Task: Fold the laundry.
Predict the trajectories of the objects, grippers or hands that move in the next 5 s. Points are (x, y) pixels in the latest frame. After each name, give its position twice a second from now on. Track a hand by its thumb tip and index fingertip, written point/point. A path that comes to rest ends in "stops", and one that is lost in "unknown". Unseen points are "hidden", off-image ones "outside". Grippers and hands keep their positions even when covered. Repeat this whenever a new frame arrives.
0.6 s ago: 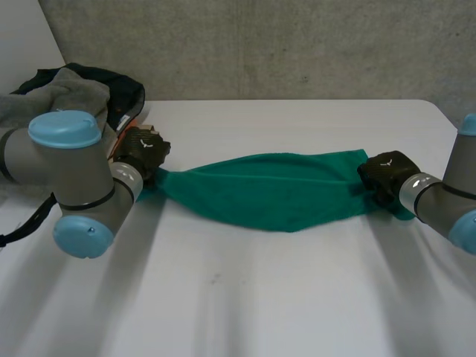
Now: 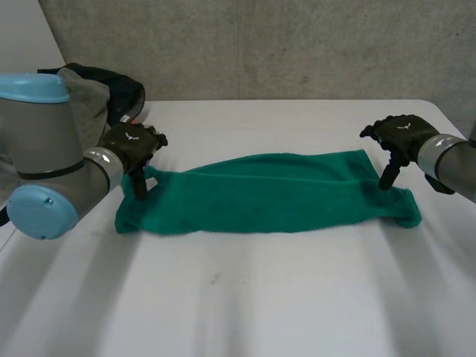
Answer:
green towel: (268, 196) (263, 185) (259, 174) (257, 159) (257, 138) (257, 116) (254, 141) (250, 197) (241, 210) (239, 211) (232, 143)
left gloved robot hand: (142, 197)/(166, 143) (155, 201)/(177, 146) (168, 205)/(189, 150) (182, 209)/(200, 155) (198, 213)/(212, 162) (214, 218)/(224, 170) (204, 216)/(213, 176) (177, 210)/(186, 181) (140, 196)/(158, 149) (140, 208)/(156, 178) (136, 108)/(144, 91)
right gloved robot hand: (383, 187)/(361, 135) (354, 154)/(335, 115) (325, 121)/(309, 95) (308, 101)/(294, 83) outside outside outside (321, 184)/(307, 166) (339, 185)/(318, 130) (337, 204)/(319, 169) (352, 101)/(342, 83)

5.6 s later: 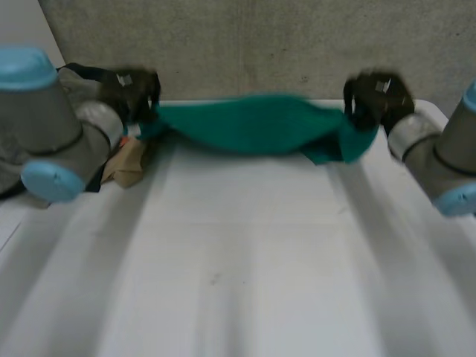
green towel: (254, 125) (251, 137) (247, 150) (244, 162) (247, 171) (244, 174) (249, 157) (260, 114) (272, 71) (273, 54) (272, 145)
left gloved robot hand: (147, 120)/(155, 106) (148, 162)/(157, 139) (148, 203)/(160, 171) (148, 244)/(163, 203) (146, 247)/(161, 217) (146, 235)/(160, 210) (147, 231)/(159, 207) outside outside outside (113, 175)/(127, 159)
right gloved robot hand: (358, 125)/(348, 112) (366, 135)/(357, 120) (375, 145)/(367, 128) (383, 155)/(376, 135) (406, 163)/(394, 143) (391, 173)/(379, 155) (388, 176)/(376, 157) outside outside outside (439, 160)/(427, 145)

